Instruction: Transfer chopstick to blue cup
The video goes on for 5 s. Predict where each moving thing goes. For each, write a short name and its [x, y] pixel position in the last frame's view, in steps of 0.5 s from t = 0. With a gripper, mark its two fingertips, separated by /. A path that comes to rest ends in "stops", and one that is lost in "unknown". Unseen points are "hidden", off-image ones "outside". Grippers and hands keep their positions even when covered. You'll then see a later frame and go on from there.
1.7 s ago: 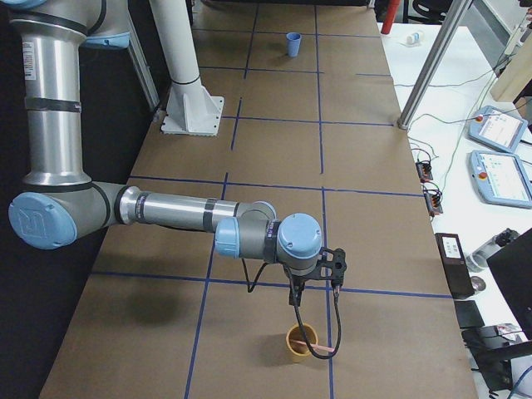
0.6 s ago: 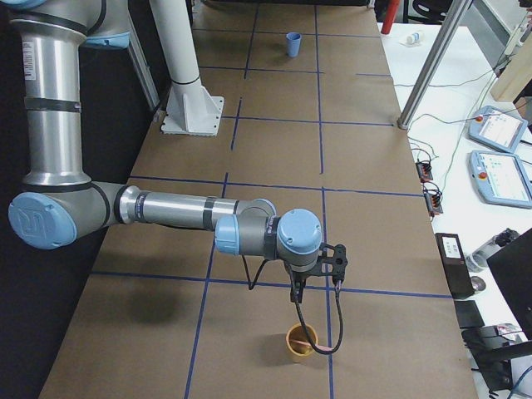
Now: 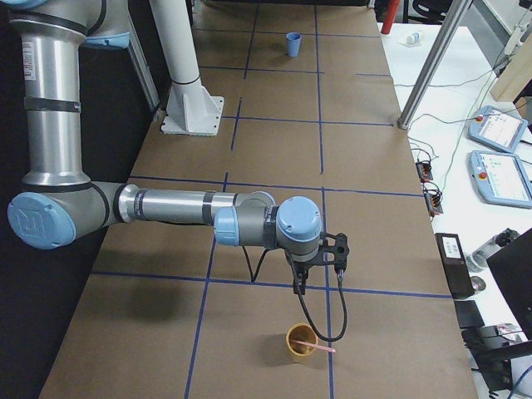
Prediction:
blue cup: [293, 44] [293, 44] [293, 44] [293, 44] [295, 45] [296, 57] [297, 70] [294, 87] [291, 105] stops
robot's left gripper: outside/[296, 5] [295, 21]/[295, 26] [294, 32]/[293, 38] [293, 38]/[293, 44] [294, 42]/[294, 43] [299, 36]/[299, 37] [296, 62]/[296, 62] [292, 92]/[292, 92] [290, 102]/[290, 103] [289, 101]/[290, 104] [290, 93]/[292, 102]

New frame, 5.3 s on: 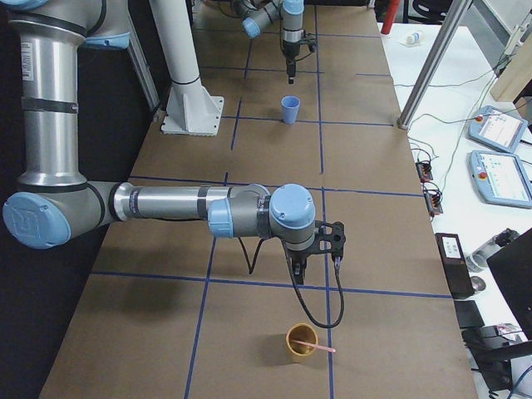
pink chopstick: [313, 346] [313, 346] [313, 346] [313, 346] [313, 346] [313, 346] [314, 343] [315, 335] [316, 324] [319, 267] [324, 205]
robot's left gripper: [289, 74]/[291, 83] [299, 36]/[298, 45] [312, 13]/[309, 22] [321, 0]/[318, 10] stops
robot's right gripper: [303, 245]/[301, 277] [294, 263]/[290, 295] [302, 295]/[298, 329] [321, 313]/[314, 347] [325, 321]/[319, 356] [330, 328]/[323, 361] [329, 340]/[328, 350] [340, 335]/[339, 339] [338, 323]/[337, 327] [342, 281]/[342, 284] [364, 193]/[364, 196]

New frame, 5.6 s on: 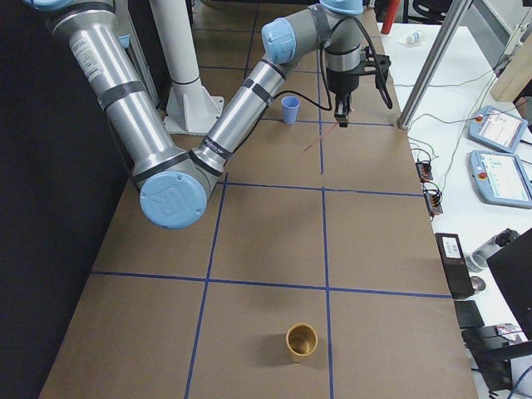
pink chopstick: [328, 131] [316, 110] [304, 90] [301, 90] [300, 97] stops
robot's left gripper: outside outside outside/[304, 0] outside/[304, 0] outside outside outside/[304, 0] outside/[304, 0] outside/[304, 0] outside/[301, 3] outside/[297, 5]
robot's right gripper: [344, 124]/[344, 126] [326, 88]/[326, 90] [313, 76]/[312, 77] [308, 75]/[308, 76] [306, 75]/[306, 78] [306, 69]/[305, 79] [305, 83]/[305, 97] [312, 130]/[317, 149] [306, 194]/[310, 221] [303, 236]/[307, 266] [293, 245]/[293, 275]

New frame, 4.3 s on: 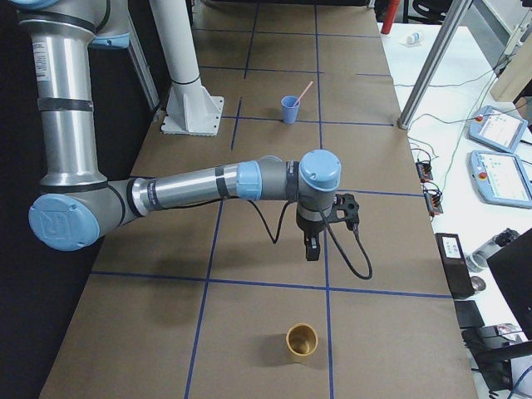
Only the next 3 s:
robot's right gripper: [306, 227]/[310, 256] [296, 243]/[297, 273] [290, 249]/[290, 279] [290, 250]/[289, 280] [290, 250]/[289, 280] [286, 253]/[285, 284] [284, 256]/[283, 287]

